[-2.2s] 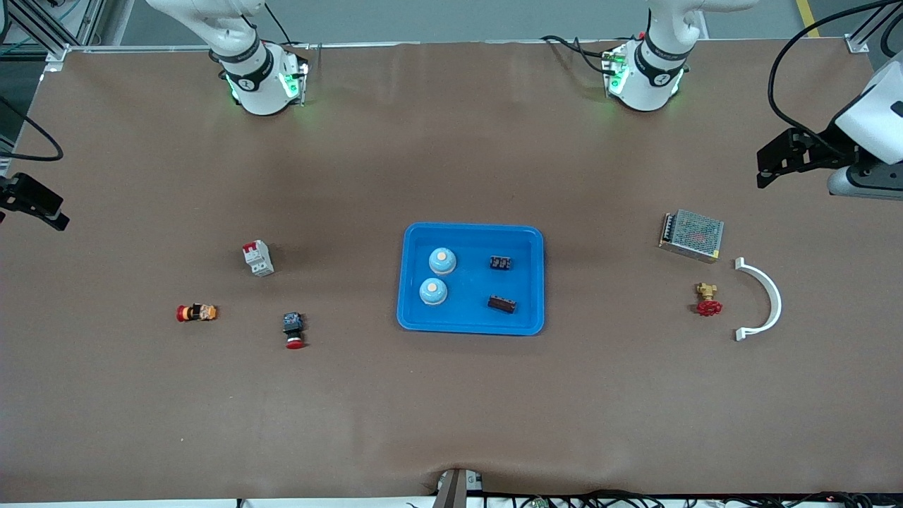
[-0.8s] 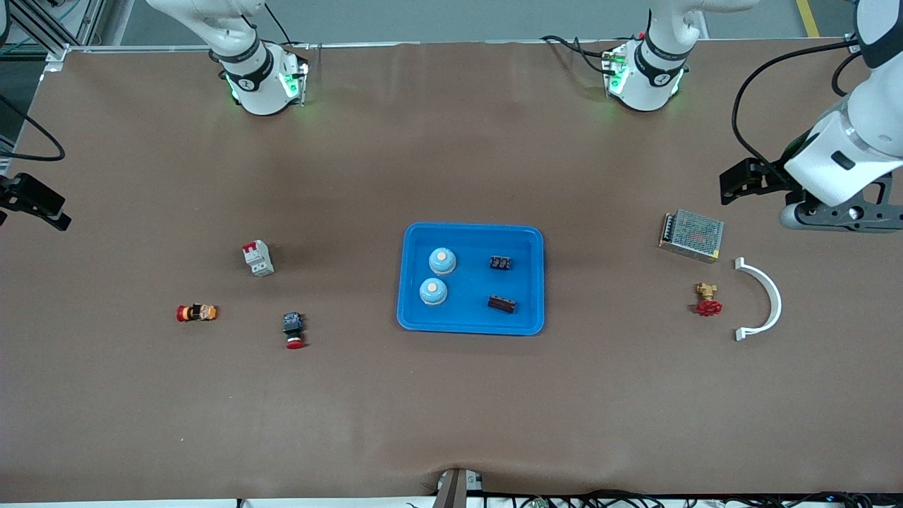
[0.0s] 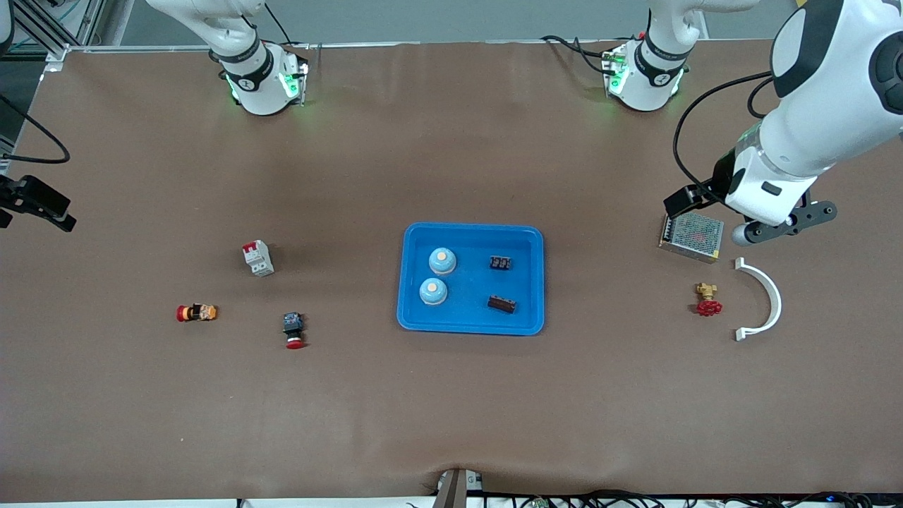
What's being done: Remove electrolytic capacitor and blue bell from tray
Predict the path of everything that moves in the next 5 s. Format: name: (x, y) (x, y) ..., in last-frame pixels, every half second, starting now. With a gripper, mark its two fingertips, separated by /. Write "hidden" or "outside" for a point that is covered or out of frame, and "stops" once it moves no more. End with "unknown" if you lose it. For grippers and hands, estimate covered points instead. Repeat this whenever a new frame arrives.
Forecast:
robot's left gripper: (670, 215)/(718, 200) (640, 237)/(676, 210) (597, 265)/(619, 229) (562, 283)/(576, 245) (543, 296)/(553, 258) (527, 307)/(533, 269) (525, 314)/(531, 276) (512, 316)/(518, 279) (506, 315)/(513, 279) stops
robot's right gripper: (12, 224)/(71, 227) (69, 235)/(129, 233) (143, 261)/(197, 261) (224, 280)/(272, 278) (295, 272)/(341, 270) (349, 277)/(392, 279) (378, 288)/(417, 297) (397, 290)/(434, 298) (399, 291)/(436, 299) (406, 294)/(442, 301) (407, 296)/(443, 302)

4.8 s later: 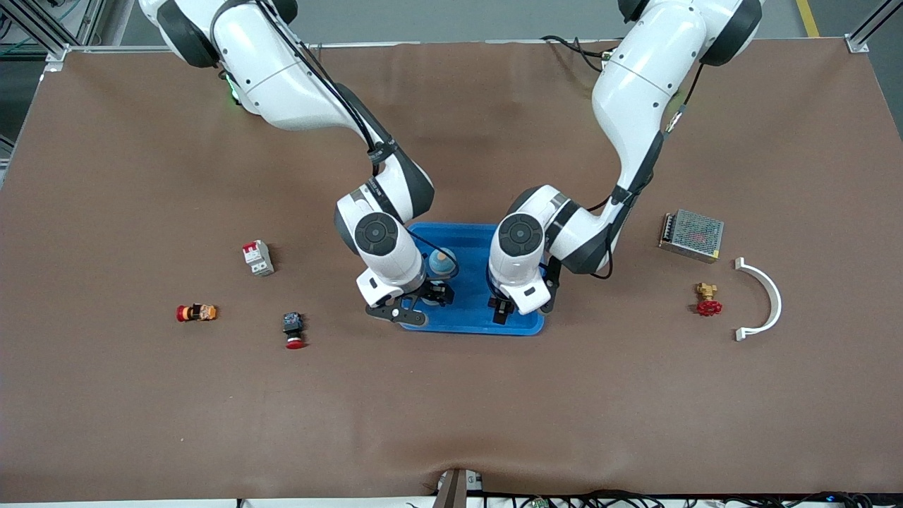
light blue bell: (433, 291) (433, 291) (433, 291) (433, 291) (433, 291) (433, 291) (433, 291) (433, 291) hidden hidden (276, 319)
robot's left gripper: (501, 314)/(508, 279) (498, 316)/(507, 282) (499, 317)/(507, 283) (501, 313)/(504, 298) (502, 313)/(505, 301) (505, 312)/(510, 301) (531, 293)/(538, 281) (566, 296)/(576, 285) (610, 301)/(622, 292) (651, 296)/(667, 292) (648, 294)/(664, 291)
robot's right gripper: (406, 295)/(442, 302) (409, 297)/(444, 303) (412, 295)/(448, 301) (417, 292)/(452, 297) (413, 293)/(449, 297) (413, 292)/(449, 296) (419, 294)/(444, 297) (416, 292)/(441, 295) (388, 290)/(414, 296) (329, 308)/(358, 311) (264, 327)/(294, 324)

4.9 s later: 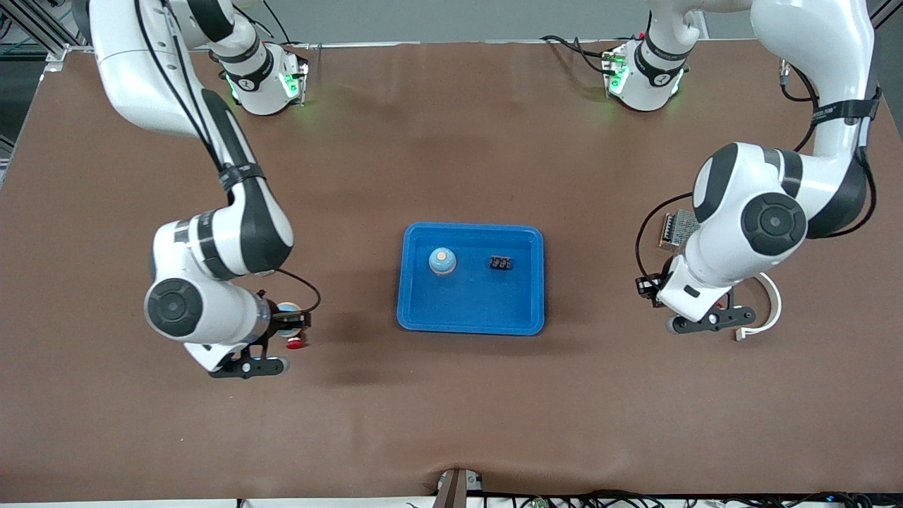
light blue bell: (286, 316) (238, 331) (220, 335) (228, 336) (235, 337) stops
robot's left gripper: (649, 294)/(665, 291) (648, 270)/(663, 269) (641, 255)/(656, 255) (633, 249)/(646, 249) (640, 247)/(653, 248) (643, 246)/(657, 248) (636, 245)/(650, 247) (628, 252)/(640, 254) (624, 254)/(637, 256) (622, 256)/(634, 258) (616, 254)/(641, 258)
robot's right gripper: (275, 324)/(304, 322) (221, 337)/(250, 330) (207, 342)/(235, 332) (215, 343)/(241, 333) (223, 345)/(248, 335) (223, 347)/(249, 337) (225, 348)/(250, 339) (224, 349)/(251, 339) (218, 352)/(255, 338) (224, 351)/(261, 337) (243, 341)/(284, 334)

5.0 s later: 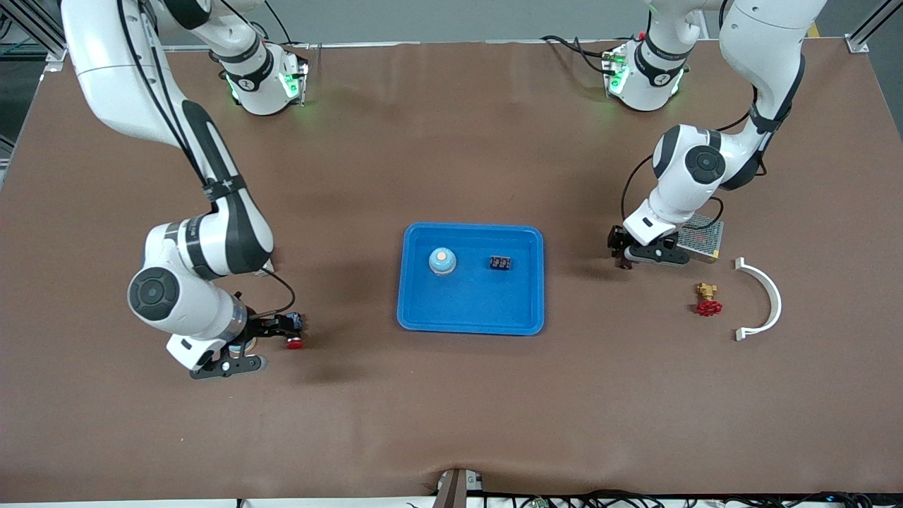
robot's left gripper: (615, 254)/(642, 258) (613, 252)/(648, 258) (613, 259)/(648, 260) (606, 262)/(639, 254) (583, 266)/(611, 246) (565, 265)/(586, 239) (543, 263)/(559, 233) (525, 271)/(537, 237) (512, 276)/(522, 242) (502, 279)/(511, 245) (503, 281)/(510, 247)
robot's right gripper: (246, 340)/(287, 333) (288, 323)/(328, 324) (333, 302)/(374, 306) (362, 289)/(402, 292) (380, 286)/(420, 289) (400, 277)/(438, 278) (416, 271)/(453, 270) (422, 262)/(458, 260) stops

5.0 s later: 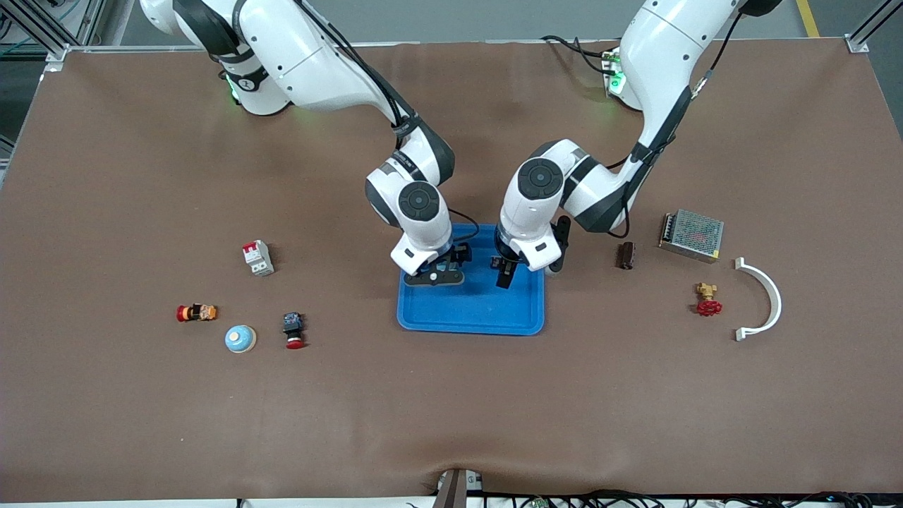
light blue bell: hidden hidden hidden hidden hidden hidden (261, 257) (203, 263) (164, 270) (160, 272) (168, 270)
robot's left gripper: (502, 281)/(510, 247) (503, 279)/(509, 245) (506, 281)/(513, 247) (505, 280)/(512, 247) (497, 280)/(503, 247) (497, 280)/(503, 247) (500, 276)/(503, 256) (500, 273)/(502, 261) (507, 280)/(510, 267) (524, 292)/(530, 280) (549, 307)/(558, 297)
robot's right gripper: (423, 264)/(458, 263) (424, 264)/(458, 262) (428, 265)/(454, 263) (428, 266)/(455, 265) (403, 263)/(432, 261) (331, 253)/(363, 246) (250, 260)/(282, 247) (186, 273)/(217, 257) (149, 278)/(179, 260) (144, 282)/(173, 265) (146, 282)/(173, 266)

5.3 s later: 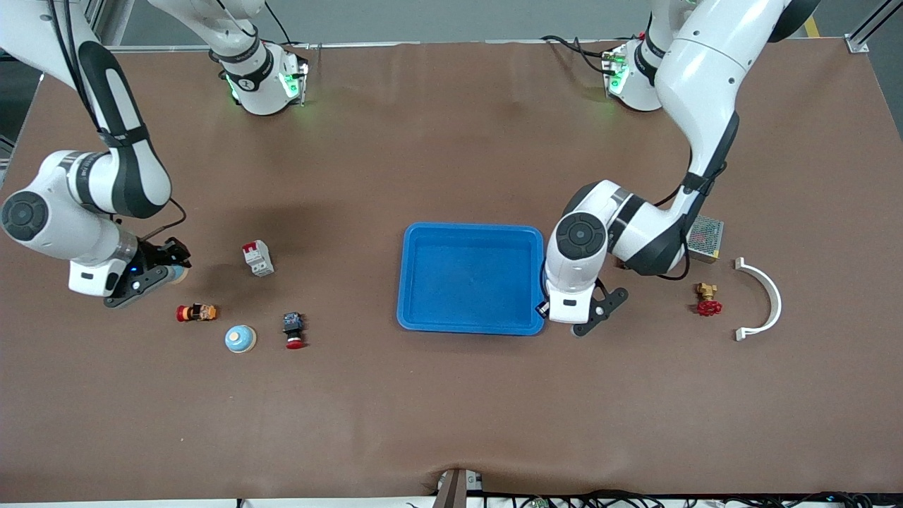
light blue bell: (172, 270) (185, 268) (190, 267) (199, 269) (206, 270) stops
robot's left gripper: (557, 310)/(567, 301) (579, 311)/(593, 305) (600, 313)/(614, 311) (607, 314)/(621, 313) (612, 315)/(626, 314) (619, 318)/(633, 317) (626, 320)/(641, 320) (625, 316)/(639, 317) (623, 311)/(637, 312) (625, 293)/(639, 294) (627, 292)/(641, 293)
robot's right gripper: (160, 280)/(186, 265) (173, 279)/(198, 264) (178, 277)/(203, 263) (184, 280)/(209, 266) (195, 281)/(219, 267) (195, 282)/(221, 266) (188, 287)/(222, 268) (163, 305)/(201, 289) (148, 318)/(193, 307) (100, 281)/(152, 272) (54, 226)/(113, 220)

